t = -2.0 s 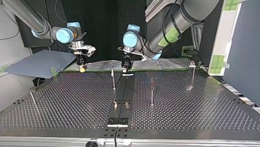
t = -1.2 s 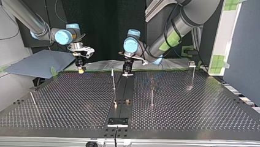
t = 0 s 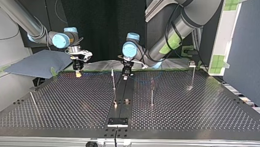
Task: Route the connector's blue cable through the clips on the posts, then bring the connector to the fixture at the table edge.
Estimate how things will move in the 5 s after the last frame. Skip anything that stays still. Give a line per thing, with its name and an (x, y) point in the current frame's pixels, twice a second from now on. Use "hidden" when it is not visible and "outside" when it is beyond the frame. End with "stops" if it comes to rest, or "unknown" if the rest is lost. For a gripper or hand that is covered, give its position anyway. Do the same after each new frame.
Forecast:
robot's left gripper: (125, 78) (121, 74) (113, 68) (115, 68) (114, 69) (116, 68) (116, 67) (116, 68) (116, 66) (118, 65) (120, 64)

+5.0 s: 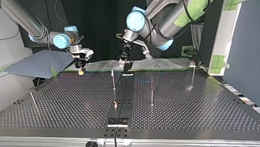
blue cable: (134, 80) (134, 79) (133, 78) (131, 77) (129, 76) (126, 75) (124, 73) (122, 73) (121, 72) stops
small dark cable connector: (84, 71) (82, 72) (80, 72) (73, 77) (66, 81) (57, 83) (46, 84) (40, 82) (34, 80) stops
robot's left gripper: (120, 64) (124, 59) (128, 53) (133, 47) (139, 40) (142, 36) (142, 37) (143, 37) stops
robot's right gripper: (82, 71) (80, 72) (79, 72) (72, 76) (64, 81) (54, 86) (45, 86) (36, 83) (32, 80) stops

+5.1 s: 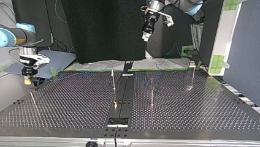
small dark cable connector: (32, 81) (32, 82) (32, 83) (34, 85) (34, 85) stops
robot's left gripper: (145, 39) (146, 40) (146, 40) (147, 41) (147, 41) (147, 41) stops
robot's right gripper: (30, 81) (30, 82) (30, 84) (32, 85) (33, 85) (33, 86) stops

